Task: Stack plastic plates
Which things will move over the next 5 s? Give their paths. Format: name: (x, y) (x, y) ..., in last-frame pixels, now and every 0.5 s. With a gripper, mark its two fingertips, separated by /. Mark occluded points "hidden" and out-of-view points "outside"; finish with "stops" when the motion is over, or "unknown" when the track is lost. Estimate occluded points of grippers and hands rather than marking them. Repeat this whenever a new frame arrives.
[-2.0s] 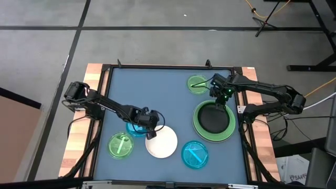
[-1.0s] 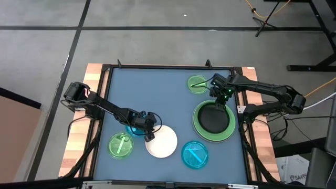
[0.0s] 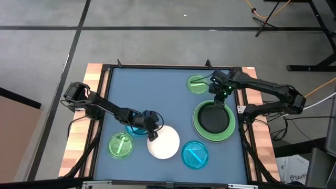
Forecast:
white plate: (163, 142) (172, 121) (174, 105) (174, 102) (174, 102) (174, 102) (176, 102) (178, 103) (182, 103) (191, 102) (206, 110)
robot's left gripper: (159, 127)/(159, 127) (164, 109)/(164, 109) (163, 97)/(163, 97) (163, 94)/(163, 94) (163, 94)/(163, 94) (163, 94)/(163, 94) (163, 95)/(164, 95) (163, 96)/(165, 98) (164, 98)/(167, 100) (166, 105)/(168, 107) (166, 109)/(168, 112)
robot's right gripper: (214, 102)/(214, 99) (200, 93)/(201, 91) (192, 87)/(194, 85) (188, 92)/(190, 90) (185, 92)/(188, 90) (185, 94)/(187, 92) (186, 93)/(186, 93) (186, 93)/(186, 93) (189, 92)/(189, 92) (196, 89)/(196, 89) (212, 97)/(212, 97)

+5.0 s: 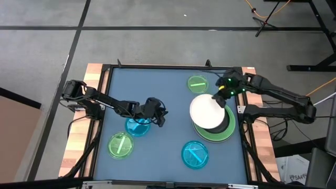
white plate: (207, 111) (213, 116) stops
robot's right gripper: (213, 98)/(213, 98) (218, 104)/(218, 104) (219, 103)/(219, 103) (219, 104)/(219, 104) (219, 105)/(219, 105) (219, 106)/(220, 104) (218, 106)/(220, 103) (212, 90)/(214, 88) (207, 76)/(210, 74) (208, 74)/(211, 73) (206, 77)/(209, 77)

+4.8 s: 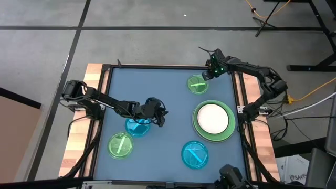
small translucent green plate: (198, 84) (198, 84) (198, 84) (198, 84) (198, 84) (198, 84) (197, 84) (195, 85) (192, 87) (189, 89) (189, 92)
robot's right gripper: (207, 77)/(210, 76) (206, 79)/(208, 78) (205, 81)/(207, 80) (204, 81)/(206, 80) (204, 81)/(206, 80) (204, 81)/(206, 80) (205, 81)/(205, 81) (205, 81)/(205, 81) (200, 81)/(200, 81) (197, 82)/(197, 82) (194, 86)/(194, 86)

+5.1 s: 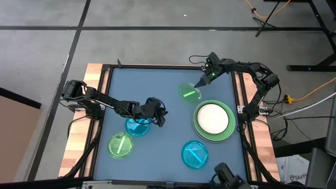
small translucent green plate: (190, 93) (204, 108) (210, 114) (213, 117) stops
robot's left gripper: (166, 109)/(168, 112) (166, 109)/(168, 112) (166, 109)/(168, 112) (166, 109)/(168, 112) (166, 109)/(168, 112) (166, 109)/(168, 112) (166, 109)/(168, 111) (170, 99)/(172, 102) (169, 94)/(171, 96) (156, 100)/(158, 103) (151, 102)/(151, 106)
robot's right gripper: (195, 87)/(195, 87) (207, 99)/(207, 99) (212, 105)/(212, 105) (213, 106)/(213, 106) (212, 105)/(212, 105) (212, 106)/(212, 105) (213, 106)/(213, 104) (214, 103)/(214, 101) (210, 96)/(211, 94) (207, 101)/(207, 99) (206, 111)/(206, 108)

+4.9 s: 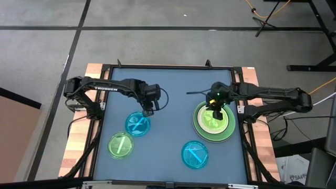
small translucent blue plate: (138, 124) (138, 124) (138, 124) (138, 124) (138, 124) (138, 124) (139, 125) (148, 121) (161, 113) (174, 106) (181, 97)
robot's left gripper: (151, 102)/(151, 106) (151, 105)/(151, 108) (149, 108)/(148, 111) (141, 109)/(141, 112) (138, 111)/(137, 114) (138, 112)/(137, 115) (138, 114)/(138, 115) (146, 112)/(146, 112) (157, 108)/(157, 108) (164, 100)/(164, 100) (170, 93)/(170, 93)
robot's right gripper: (206, 110)/(206, 108) (206, 116)/(205, 113) (206, 122)/(205, 120) (205, 121)/(205, 118) (205, 121)/(205, 118) (205, 121)/(205, 118) (205, 121)/(205, 118) (200, 118)/(200, 115) (195, 108)/(195, 105) (193, 95)/(196, 91) (190, 89)/(193, 85)

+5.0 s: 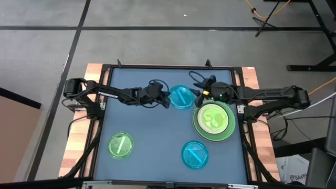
small translucent blue plate: (181, 97) (182, 97) (182, 97) (182, 96) (187, 98) (196, 103) (205, 107) (213, 115) (216, 117) stops
robot's left gripper: (170, 93)/(170, 93) (171, 93)/(171, 93) (171, 93)/(171, 93) (171, 93)/(171, 93) (171, 92)/(172, 94) (171, 96)/(173, 99) stops
robot's right gripper: (190, 89)/(193, 85) (188, 90)/(191, 85) (187, 90)/(189, 87) (188, 88)/(188, 88) (188, 89)/(188, 89) (191, 88)/(191, 88) (206, 97)/(206, 97) (214, 105)/(214, 105) (215, 108)/(215, 108) stops

